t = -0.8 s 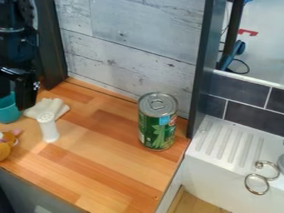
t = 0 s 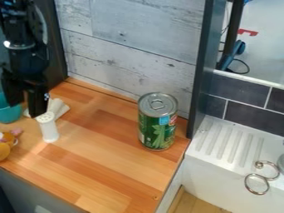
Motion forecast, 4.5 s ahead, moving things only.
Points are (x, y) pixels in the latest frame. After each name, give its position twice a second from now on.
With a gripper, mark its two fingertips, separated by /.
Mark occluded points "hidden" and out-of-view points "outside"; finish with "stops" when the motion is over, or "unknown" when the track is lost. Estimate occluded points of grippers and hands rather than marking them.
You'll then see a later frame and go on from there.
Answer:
white salt shaker: (48, 127) (48, 127) (48, 127) (35, 109) (22, 91) hidden hidden hidden hidden hidden
black robot gripper: (14, 105)/(38, 116) (23, 112)/(45, 123) (32, 119)/(52, 130) (20, 104)/(39, 113) (9, 89)/(26, 96) outside outside outside outside outside

